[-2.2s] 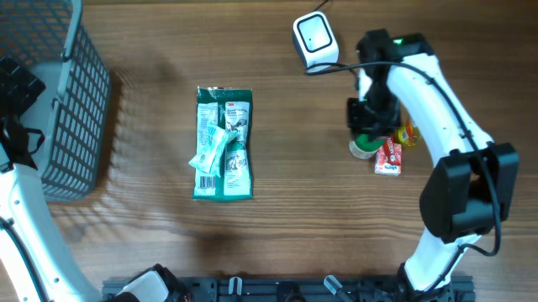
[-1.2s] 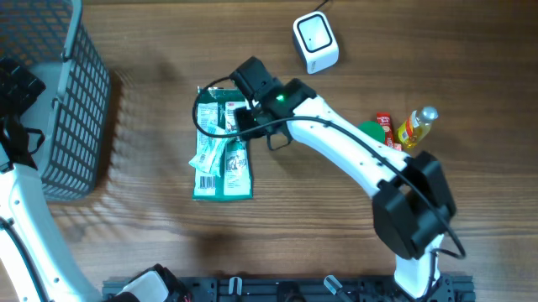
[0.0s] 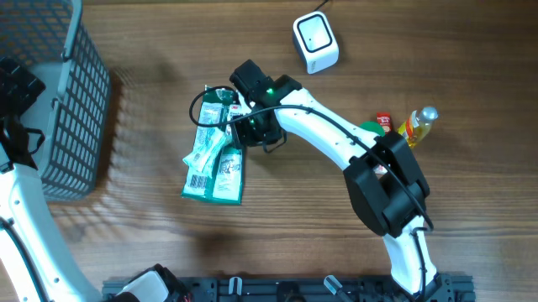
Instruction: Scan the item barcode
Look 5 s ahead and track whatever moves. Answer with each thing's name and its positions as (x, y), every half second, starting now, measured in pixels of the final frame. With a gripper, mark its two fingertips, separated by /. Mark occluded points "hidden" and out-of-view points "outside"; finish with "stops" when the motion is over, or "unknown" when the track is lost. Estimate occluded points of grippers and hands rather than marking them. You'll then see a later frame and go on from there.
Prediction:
robot's left gripper: outside/(14, 70) outside/(14, 70) outside/(14, 70) (23, 91)/(60, 61) (152, 115)/(152, 115) (180, 148)/(180, 148) (193, 149)/(193, 149) (195, 151)/(195, 151) (209, 149)/(209, 149) (206, 146)/(206, 146) (207, 141)/(207, 141)
robot's right gripper: (234, 145)/(253, 142) (242, 142)/(262, 137) (243, 140)/(263, 135) (243, 134)/(262, 131) (242, 126)/(254, 126) (229, 127)/(229, 127) (216, 138)/(217, 138) (219, 144)/(219, 144) (219, 144)/(219, 144) (219, 145)/(219, 145) (225, 147)/(225, 147)

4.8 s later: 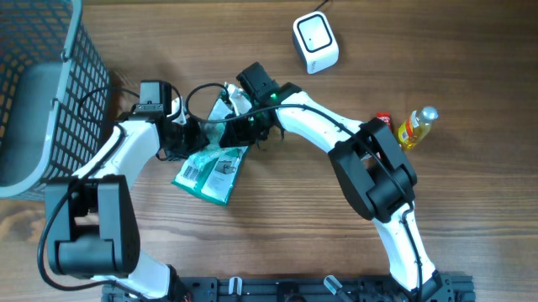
small light teal packet: (214, 144) (214, 145) (215, 145) (216, 143) (216, 143) (214, 141) (216, 138) (220, 135) (220, 132) (220, 132) (223, 128)
robot's left gripper: (207, 142)/(207, 142) (196, 137)/(196, 137) (192, 151)/(192, 151) (190, 150)/(191, 150) (190, 149)/(190, 149) (184, 135)/(184, 135) (206, 149)/(206, 149) (209, 155)/(209, 155) (194, 131)/(194, 131) (196, 135)/(196, 135) (196, 129)/(196, 129)
robot's right gripper: (223, 146)/(223, 146) (225, 147)/(225, 147) (224, 147)/(225, 147) (220, 127)/(221, 127) (215, 129)/(215, 129) (215, 126)/(216, 126) (229, 130)/(230, 129) (235, 136)/(236, 136) (238, 141)/(242, 141) stops

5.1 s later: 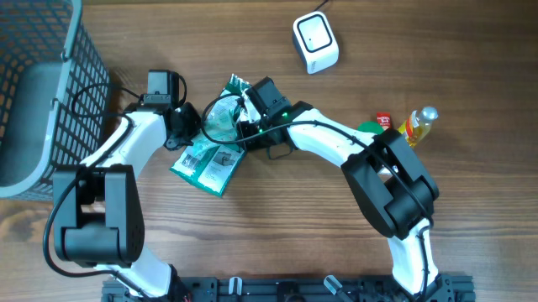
grey plastic basket: (42, 97) (42, 97) (42, 97) (42, 97) (42, 98) (40, 100) (36, 102) (33, 103) stops
robot's left gripper: (196, 130)/(196, 130) (193, 127)/(193, 126) (192, 133)/(193, 133) (191, 135)/(192, 135) (192, 135)/(192, 134) (153, 88)/(164, 80) (140, 89)/(154, 79) (102, 45)/(102, 45) (36, 52)/(67, 50) (53, 58)/(70, 58) (61, 47)/(65, 47)
robot's right gripper: (238, 142)/(243, 141) (226, 117)/(246, 113) (229, 127)/(245, 124) (222, 124)/(234, 122) (224, 127)/(228, 127) (228, 129)/(228, 129) (232, 118)/(233, 118) (244, 124)/(245, 124) stops

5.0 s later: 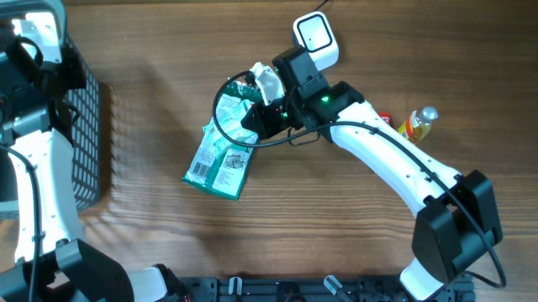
small light teal packet: (232, 127) (228, 122) (237, 118) (245, 115) (255, 116) (265, 123) (271, 128) hidden hidden hidden hidden
grey plastic basket: (30, 107) (29, 102) (31, 98) (34, 94) (36, 91) stops
robot's left gripper: (61, 47)/(65, 47) (58, 37)/(61, 37) (62, 23)/(84, 26) (26, 1)/(68, 2) (117, 54)/(157, 50) (124, 67)/(162, 61) stops
robot's right gripper: (244, 123)/(245, 123) (241, 118)/(242, 118) (239, 114)/(240, 114) (242, 110)/(243, 110) (279, 123)/(279, 122) (287, 119)/(288, 119) (288, 116)/(288, 116) (304, 56)/(304, 55) (327, 21)/(327, 20) (323, 15)/(323, 15) (311, 39)/(312, 39)

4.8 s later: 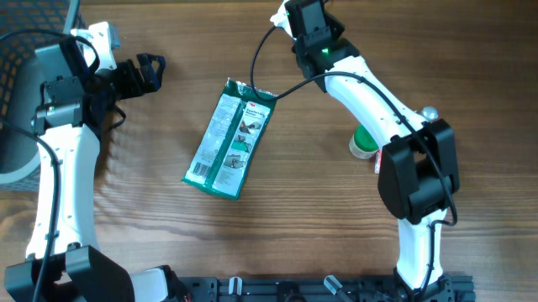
small light teal packet: hidden hidden (314, 96) (320, 133) (325, 162) stops
robot's right gripper: (320, 27)/(320, 26) (306, 48)/(307, 47) (318, 95)/(318, 94) (319, 159)/(332, 143) (283, 127)/(306, 122) (243, 130)/(280, 133) (232, 141)/(254, 142) (232, 158)/(247, 158) (250, 160)/(266, 158) (256, 143)/(280, 142) (250, 145)/(275, 145)

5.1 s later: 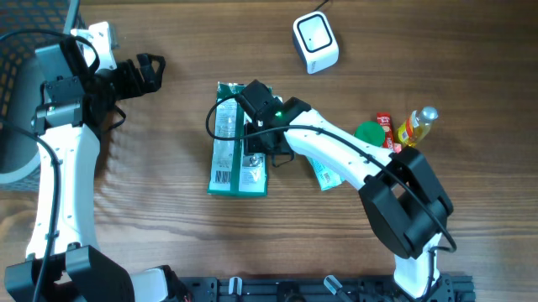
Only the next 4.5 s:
robot's left gripper: (124, 68)/(162, 62) (124, 68)/(162, 62) (124, 67)/(162, 62) (160, 116)/(188, 100) (209, 119)/(209, 119) (210, 137)/(210, 137) (215, 153)/(215, 153) (216, 152)/(216, 152) (216, 152)/(216, 152) (210, 142)/(210, 142)
robot's right gripper: (250, 146)/(274, 145) (251, 150)/(277, 149) (250, 148)/(278, 147) (248, 147)/(274, 144) (251, 152)/(277, 150) (251, 154)/(276, 151) (256, 147)/(279, 146) (249, 149)/(262, 150) (235, 154)/(243, 156) (242, 155)/(242, 155)

